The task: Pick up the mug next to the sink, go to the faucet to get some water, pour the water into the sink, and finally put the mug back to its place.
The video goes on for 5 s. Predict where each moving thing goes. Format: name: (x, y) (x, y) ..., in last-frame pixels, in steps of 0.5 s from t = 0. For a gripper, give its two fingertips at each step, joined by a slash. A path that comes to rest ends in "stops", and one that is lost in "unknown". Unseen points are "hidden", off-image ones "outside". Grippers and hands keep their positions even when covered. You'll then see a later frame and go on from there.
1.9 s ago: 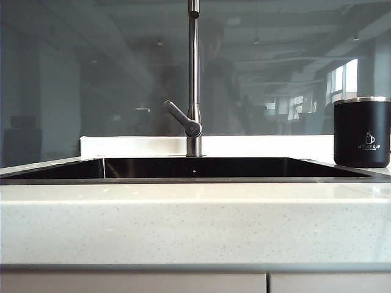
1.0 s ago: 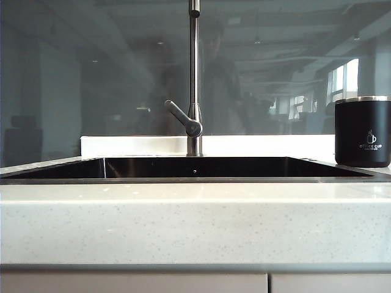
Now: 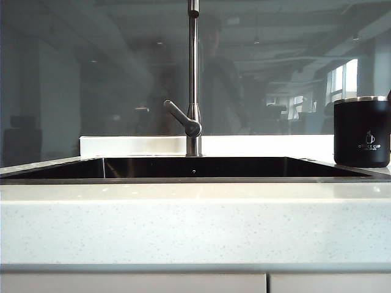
black mug with steel rim: (363, 132) (363, 132) (364, 132) (340, 91) (234, 51) (203, 41) (198, 34) stops
robot's left gripper: outside outside outside outside outside (87, 103)/(88, 102) (136, 120)/(147, 108) (168, 101)/(179, 91) (172, 100)/(181, 90) (176, 101)/(180, 94) (172, 98)/(178, 94)
robot's right gripper: outside outside outside (388, 98)/(390, 98) (255, 56)/(257, 56) (226, 48)/(228, 49) (226, 35)/(227, 35) (226, 36)/(227, 37) stops

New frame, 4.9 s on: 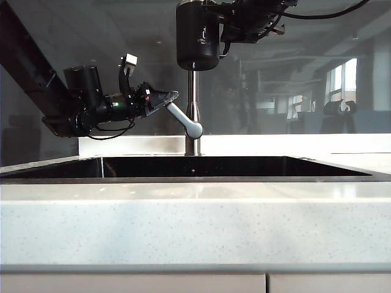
black mug with steel rim: (199, 35) (199, 35) (199, 35) (199, 37) (199, 37) (215, 63) (246, 73) (261, 62) (269, 43) (267, 39) (283, 38)
robot's left gripper: (172, 96)/(178, 91) (170, 103)/(177, 100) (168, 103)/(176, 100) (167, 102)/(175, 99) (163, 101)/(173, 99) (162, 97)/(172, 94) (162, 97)/(171, 94) (162, 97)/(172, 94) (163, 104)/(172, 100) (163, 104)/(172, 101) (163, 107)/(173, 103)
robot's right gripper: (226, 39)/(227, 39) (226, 39)/(227, 39) (226, 39)/(227, 39) (226, 40)/(227, 40) (226, 40)/(228, 40) (236, 50)/(238, 49) (248, 49)/(249, 48) (249, 27)/(249, 25) (251, 13)/(251, 11) (256, 9)/(257, 7) (299, 20)/(301, 19)

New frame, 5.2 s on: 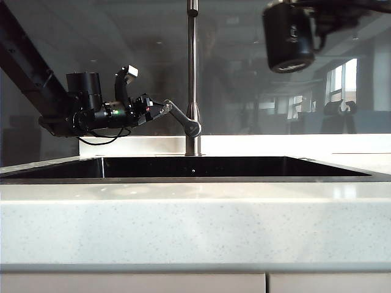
black mug with steel rim: (290, 37) (358, 86) (374, 116) (370, 127) (368, 130) stops
robot's right gripper: (319, 32)/(321, 32) outside outside outside outside outside outside outside outside outside outside

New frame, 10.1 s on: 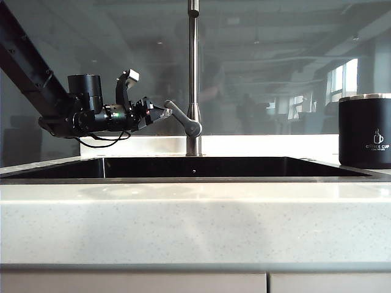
robot's left gripper: (164, 113)/(173, 108) (139, 88)/(154, 83) outside outside outside outside outside outside outside stops

